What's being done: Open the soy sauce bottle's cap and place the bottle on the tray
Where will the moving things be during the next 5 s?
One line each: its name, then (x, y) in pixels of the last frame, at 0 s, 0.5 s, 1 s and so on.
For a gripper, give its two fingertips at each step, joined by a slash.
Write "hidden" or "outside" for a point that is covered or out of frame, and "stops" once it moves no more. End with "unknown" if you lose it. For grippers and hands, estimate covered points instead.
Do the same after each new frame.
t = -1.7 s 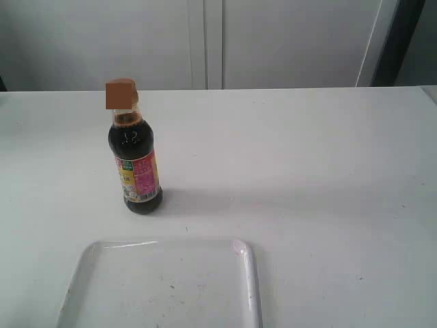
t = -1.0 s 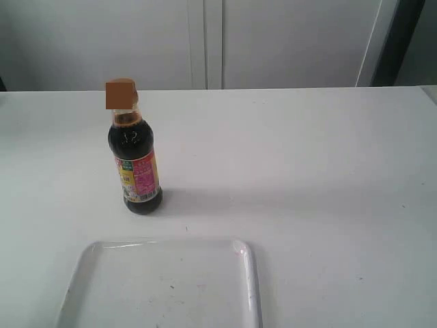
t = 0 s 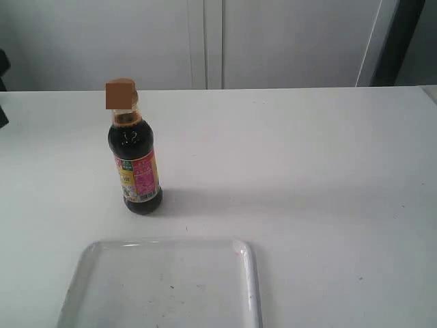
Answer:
robot's left gripper: (7, 36)/(10, 36) (72, 65)/(74, 65) (82, 93)/(116, 107) (94, 116)/(127, 135) (121, 107)/(153, 123) (143, 118)/(174, 136) (149, 130)/(175, 144) (156, 134)/(175, 149) stops

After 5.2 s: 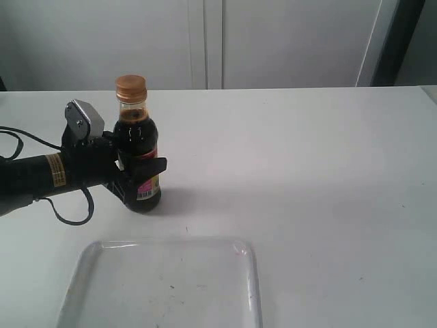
robot's right gripper: outside outside (393, 36)/(393, 36) (305, 71)/(305, 71) (235, 84)/(236, 84) (210, 100)/(210, 99) (190, 105)/(190, 105) (178, 91)/(178, 91) (153, 87)/(153, 87) (153, 80)/(153, 79) (146, 86)/(146, 86)

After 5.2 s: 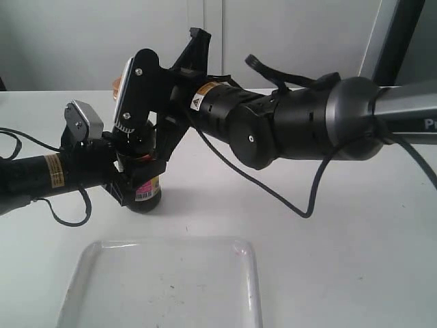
soy sauce bottle with orange flip cap: (137, 149) (136, 149) (135, 150) (134, 150) (134, 150) (138, 150) (145, 150) (152, 150) stops
robot's left gripper: (158, 135)/(176, 153) (158, 135)/(176, 153) (157, 136)/(176, 153) (156, 135)/(175, 152) (156, 135)/(175, 152) (156, 134)/(176, 150) (166, 142)/(184, 162) stops
robot's right gripper: (144, 86)/(144, 85) (140, 83)/(140, 83) (135, 84)/(135, 84) (138, 82)/(138, 82) (136, 84)/(136, 83) (125, 80)/(125, 80) (54, 26)/(54, 26) (130, 60)/(130, 60) (140, 90)/(140, 90) (141, 111)/(141, 111) (149, 78)/(149, 78)

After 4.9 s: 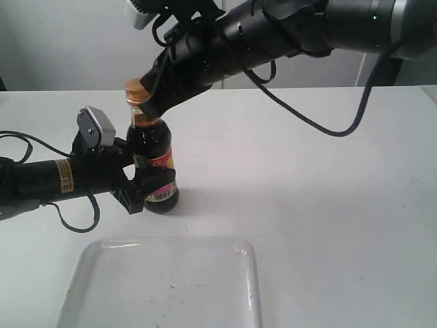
soy sauce bottle with orange flip cap: (152, 150) (152, 150) (152, 150) (153, 149) (155, 148) (155, 148) (154, 144) (154, 141) (153, 137) (144, 119) (137, 123)
robot's left gripper: (166, 142)/(184, 161) (166, 142)/(184, 161) (165, 141)/(184, 161) (164, 140)/(184, 159) (165, 141)/(184, 160) (165, 141)/(184, 160) (165, 140)/(184, 159) (166, 141)/(184, 160) (164, 139)/(183, 159) (157, 115)/(179, 135) (150, 123)/(172, 144)
robot's right gripper: (148, 83)/(148, 83) (143, 114)/(143, 114) (138, 109)/(138, 109) (134, 77)/(134, 77) (135, 47)/(135, 47) (160, 95)/(160, 95) (164, 74)/(164, 74) (161, 54)/(161, 54) (245, 96)/(245, 96) (335, 87)/(335, 87) (379, 83)/(379, 83)

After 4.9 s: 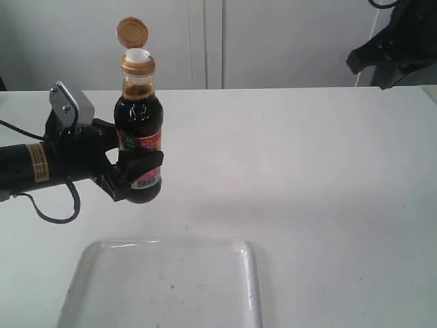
soy sauce bottle with orange flip cap: (138, 122) (134, 128) (137, 178) (155, 211) (168, 231) (171, 241) (176, 244) (166, 243) (134, 242) (132, 241) (130, 240)
robot's left gripper: (152, 121)/(174, 141) (152, 132)/(175, 158) (161, 173)/(182, 206) (173, 220)/(191, 268) (184, 226)/(202, 281) (184, 233)/(202, 284) (187, 236)/(205, 288) (180, 233)/(197, 281) (163, 223)/(189, 273) (153, 200)/(183, 250) (138, 159)/(173, 208)
robot's right gripper: (373, 83)/(374, 83) (390, 104)/(390, 104) (383, 124)/(383, 124) (374, 122)/(374, 122) (373, 122)/(373, 122) (370, 121)/(370, 121) (369, 121)/(369, 121) stops

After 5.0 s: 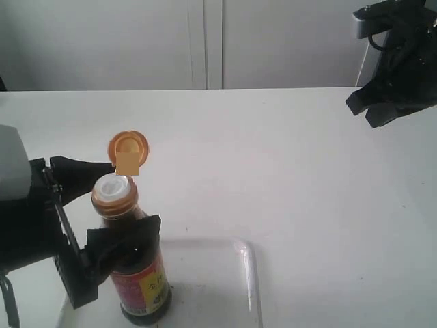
robot's left gripper: (138, 159)/(173, 208) (136, 116)/(174, 159) (137, 59)/(178, 97) (130, 16)/(133, 17) (16, 76)/(20, 77) outside outside outside outside outside outside
robot's right gripper: (366, 120)/(366, 120) (366, 120)/(366, 120) (366, 120)/(366, 120) (366, 120)/(366, 120) (388, 132)/(388, 132) (406, 96)/(406, 96) outside outside outside stops

